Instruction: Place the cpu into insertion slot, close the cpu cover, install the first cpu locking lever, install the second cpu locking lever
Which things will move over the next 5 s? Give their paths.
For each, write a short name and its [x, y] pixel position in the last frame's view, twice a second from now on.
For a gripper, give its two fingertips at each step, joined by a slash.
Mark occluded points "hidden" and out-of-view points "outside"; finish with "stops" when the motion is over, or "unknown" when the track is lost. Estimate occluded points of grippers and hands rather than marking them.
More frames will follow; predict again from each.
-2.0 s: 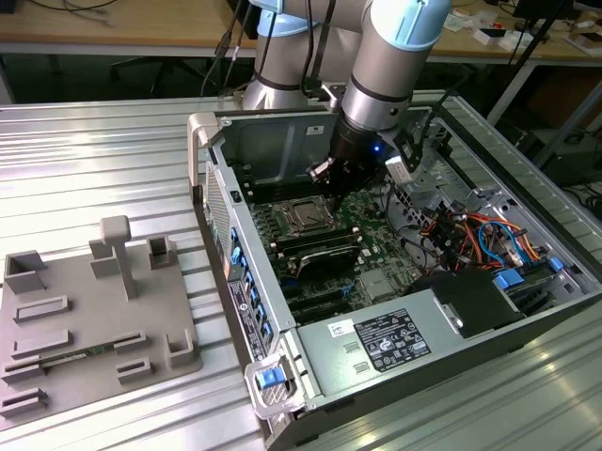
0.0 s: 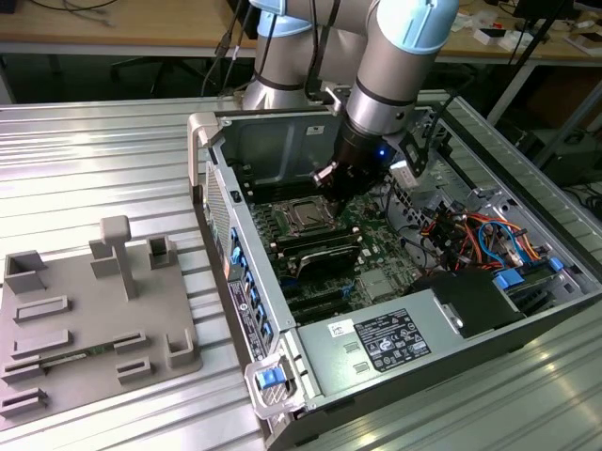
metal cpu locking lever: [337, 215] [332, 216] [329, 217] [323, 221] [318, 224] stops
gripper: [338, 208]/[338, 208] [332, 211]/[332, 211] [329, 217]/[329, 217] [320, 219]/[320, 220] [307, 223]/[306, 223] [312, 222]/[312, 222] [315, 221]/[315, 221] [321, 220]/[321, 220] [323, 219]/[322, 219] [324, 221]/[323, 221] [316, 223]/[316, 223]

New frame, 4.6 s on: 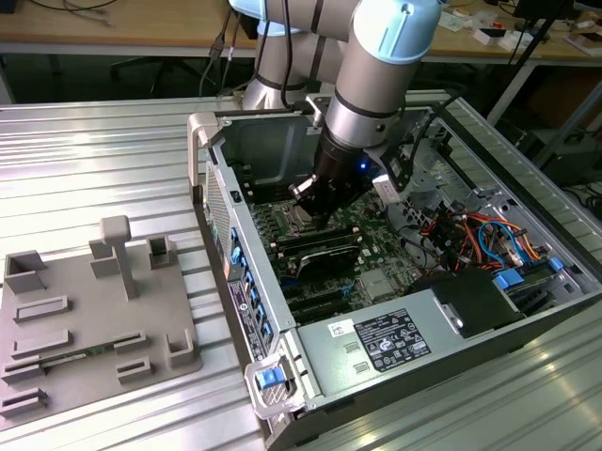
gripper: [323, 221]/[322, 221] [314, 223]/[314, 223] [305, 226]/[304, 226] stops

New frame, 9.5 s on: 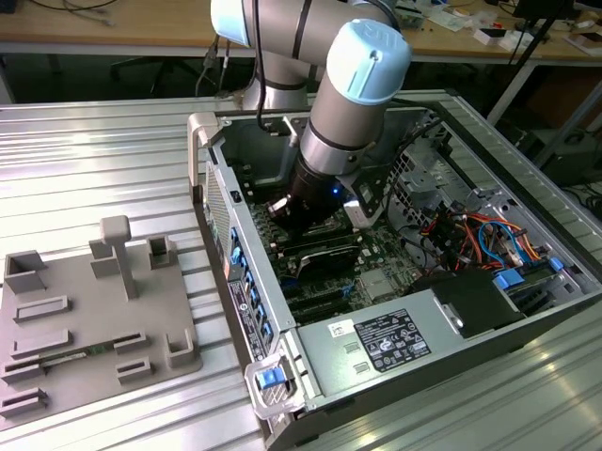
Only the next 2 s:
gripper: [298, 234]/[298, 234] [299, 232]/[299, 232] [301, 222]/[301, 222] [303, 217]/[303, 217] [303, 216]/[303, 217]

